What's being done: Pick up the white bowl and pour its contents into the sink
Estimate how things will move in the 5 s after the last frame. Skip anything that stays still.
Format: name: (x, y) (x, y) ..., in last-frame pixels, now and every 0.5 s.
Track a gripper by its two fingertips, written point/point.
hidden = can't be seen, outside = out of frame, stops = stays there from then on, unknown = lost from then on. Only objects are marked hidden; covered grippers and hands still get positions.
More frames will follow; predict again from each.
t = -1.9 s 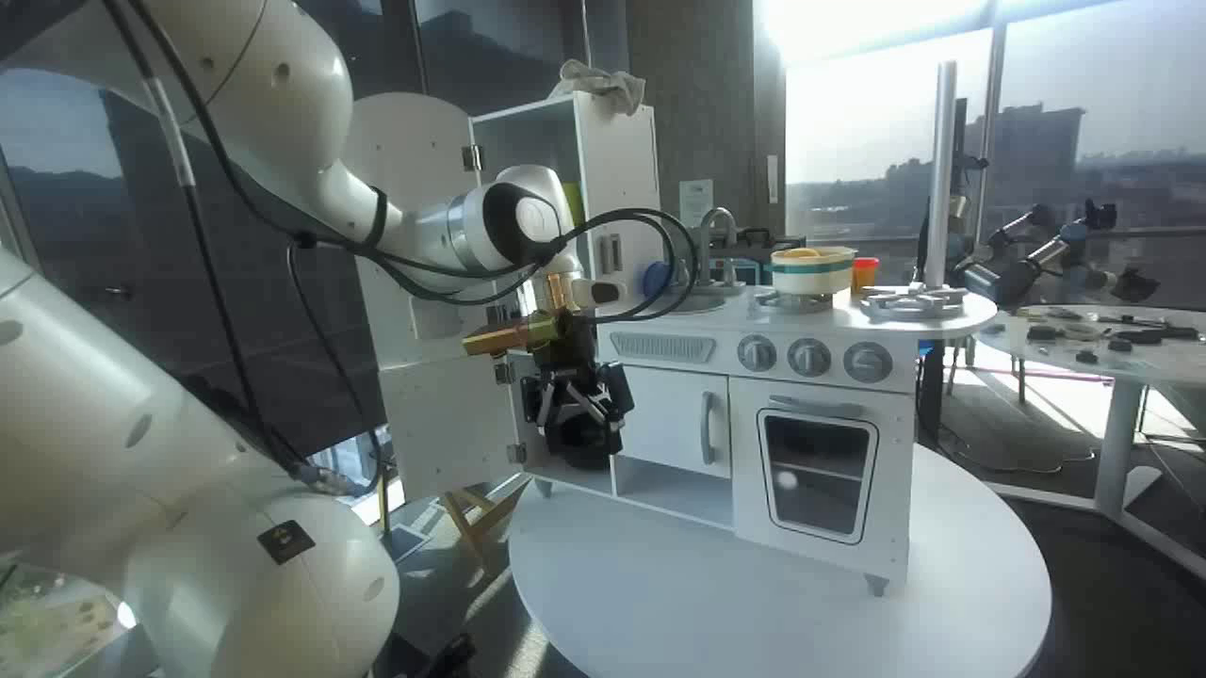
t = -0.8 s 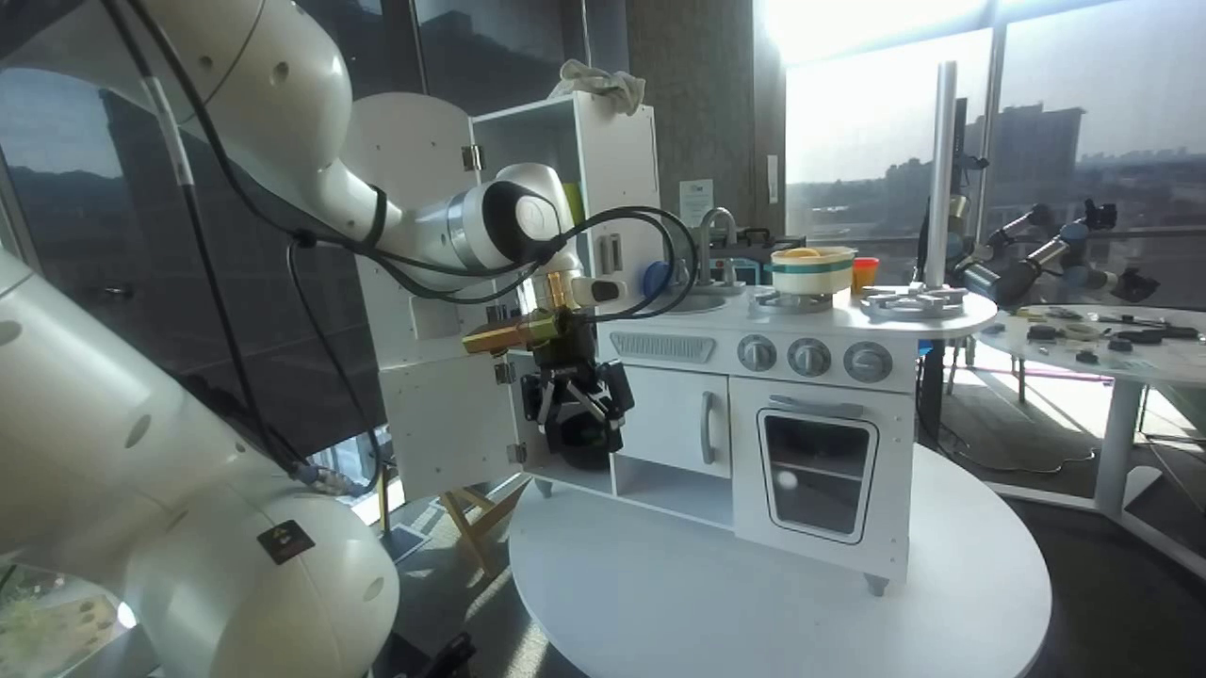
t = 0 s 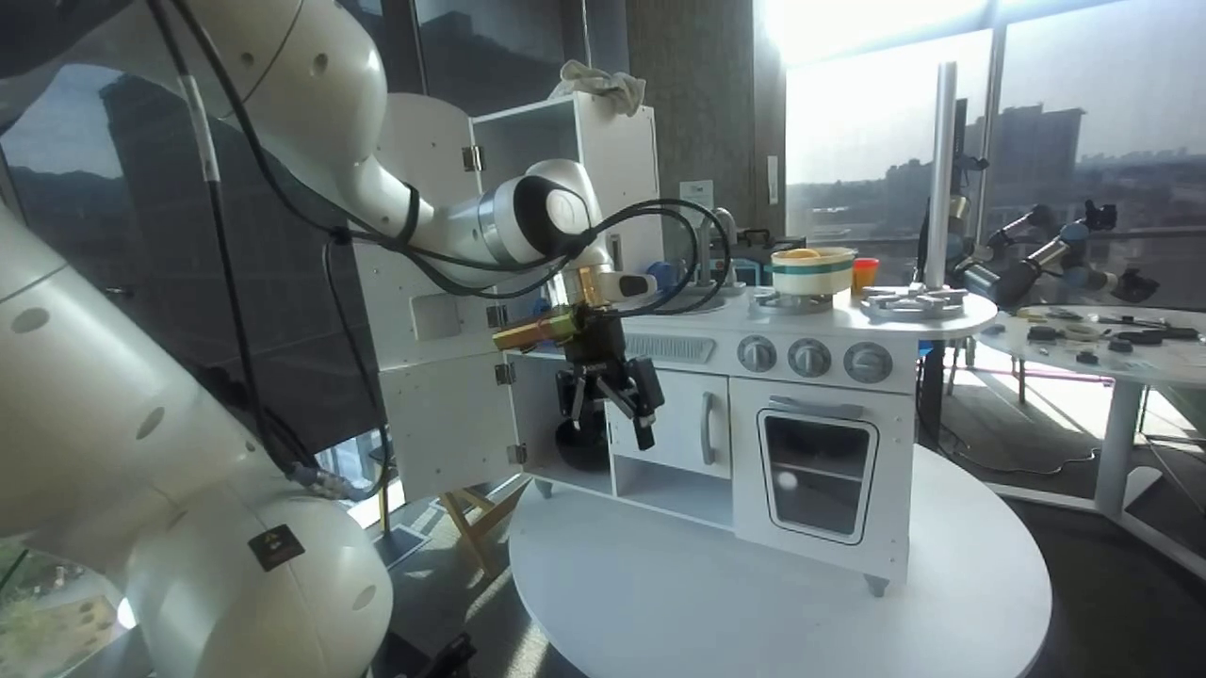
gripper: (648, 445)/(596, 447) (742, 376)/(698, 374) (804, 299)/(772, 295) (850, 269)/(825, 258) (855, 269)/(831, 258) (871, 242)/(846, 231) (853, 256)/(829, 245) (815, 242)/(789, 235) (806, 268)/(782, 261) stops

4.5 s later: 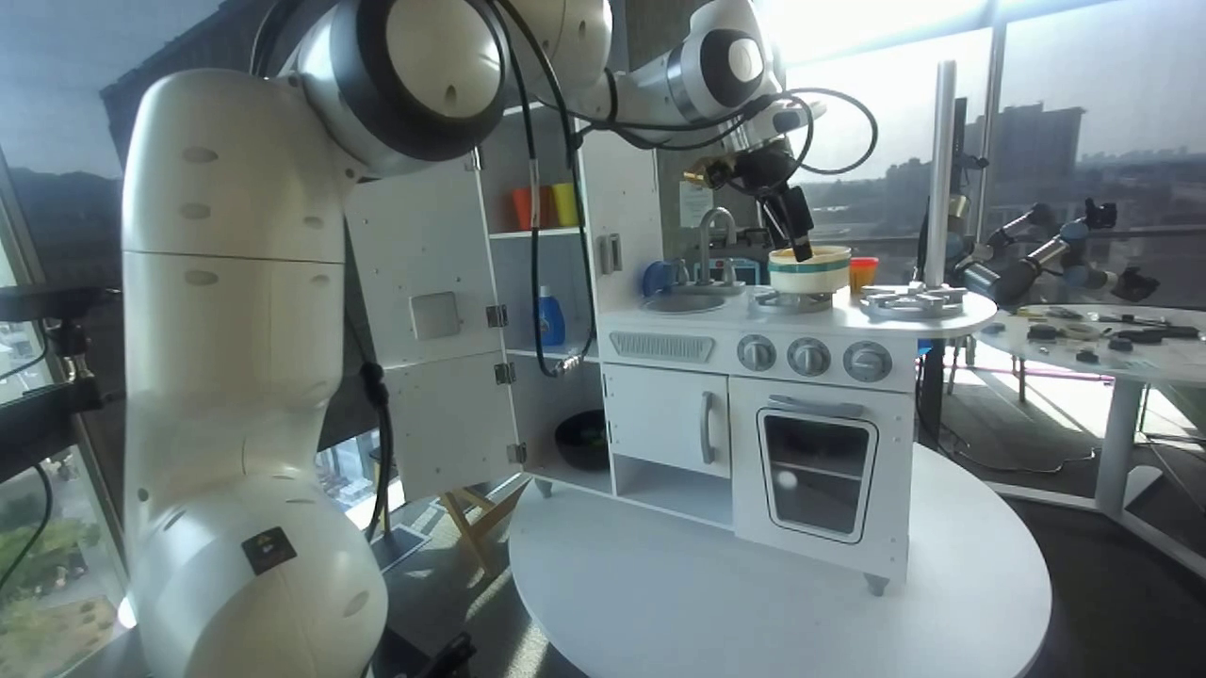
white bowl with teal stripe: (810, 269) (808, 270) (805, 271) (803, 270) (803, 264) (804, 254) (814, 223) (814, 215) (807, 210) (783, 212) (758, 218)
orange ball: hidden hidden hidden hidden hidden (789, 251) hidden hidden hidden hidden (741, 227)
gripper: (807, 259)/(784, 249) (808, 266)/(787, 253) (809, 274)/(791, 258) (817, 288)/(805, 276) (816, 278)/(814, 276) (826, 257)/(823, 257) (837, 216)/(835, 217) (836, 201)/(833, 202) (826, 198)/(824, 199) (800, 192)/(798, 193) (775, 206)/(773, 207)

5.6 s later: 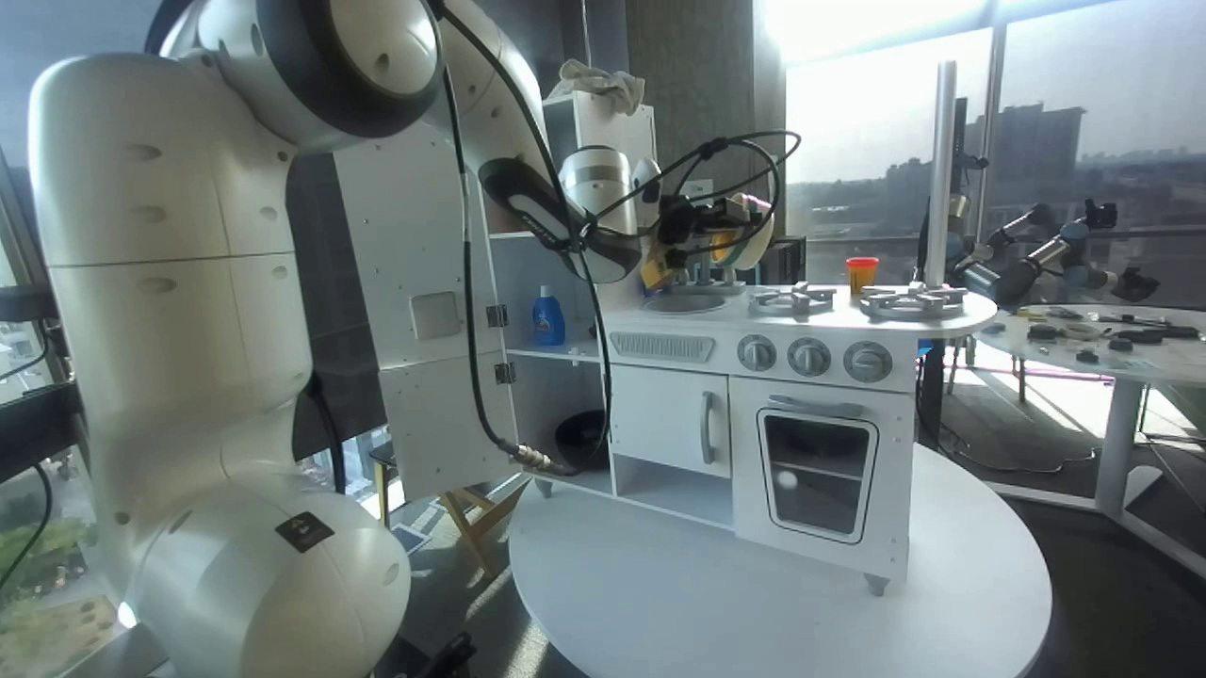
white bowl with teal stripe: (742, 230) (739, 209) (718, 237) (711, 229) (705, 220) (682, 212) (673, 194) (735, 206) (782, 201) (784, 210) (766, 247)
orange ball: (726, 241) (722, 222) (703, 250) (698, 245) (693, 239) (656, 258) (609, 367) (563, 522) hidden hidden hidden
gripper: (758, 218)/(756, 219) (754, 188)/(752, 190) (733, 223)/(731, 224) (715, 208)/(713, 210) (710, 199)/(709, 202) (678, 184)/(677, 187) (666, 165)/(666, 168) (745, 194)/(744, 196) (805, 177)/(803, 179) (815, 218)/(812, 218) (791, 250)/(788, 249)

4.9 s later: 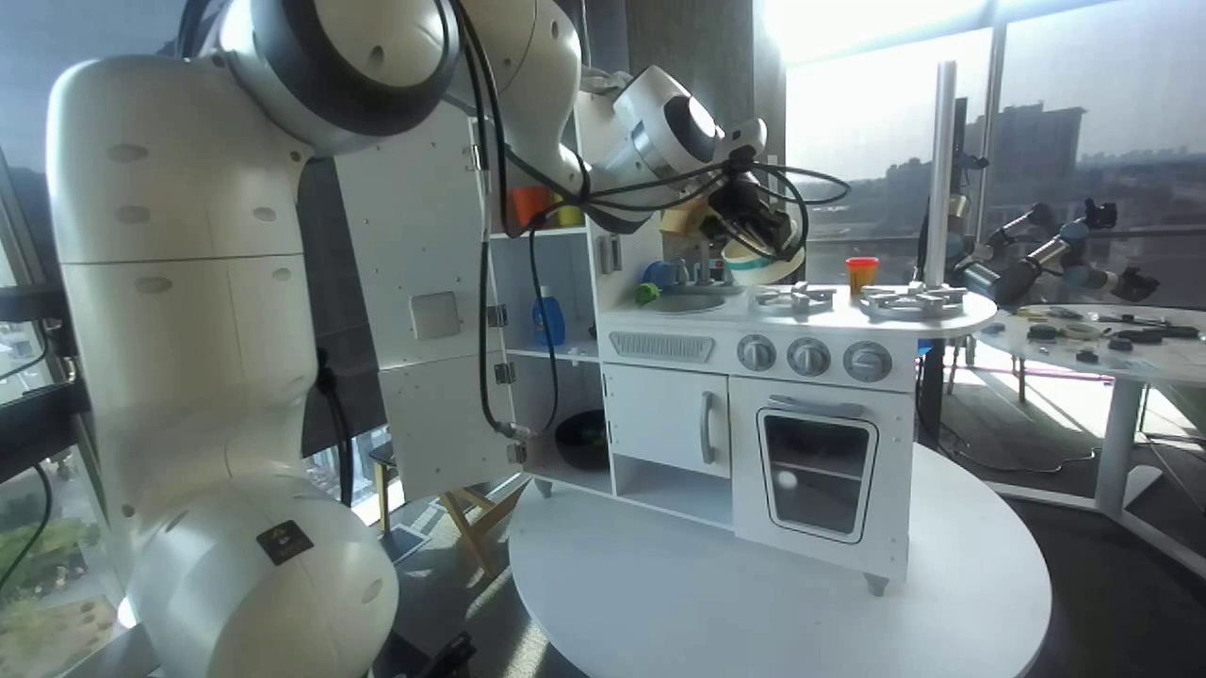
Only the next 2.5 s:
white bowl with teal stripe: (763, 252) (780, 218) (782, 235) (769, 259) (769, 275) (769, 275)
gripper: (792, 256)/(789, 256) (812, 214)/(808, 214) (812, 234)/(809, 234) (802, 257)/(798, 257) (816, 256)/(796, 256) (814, 231)/(779, 233)

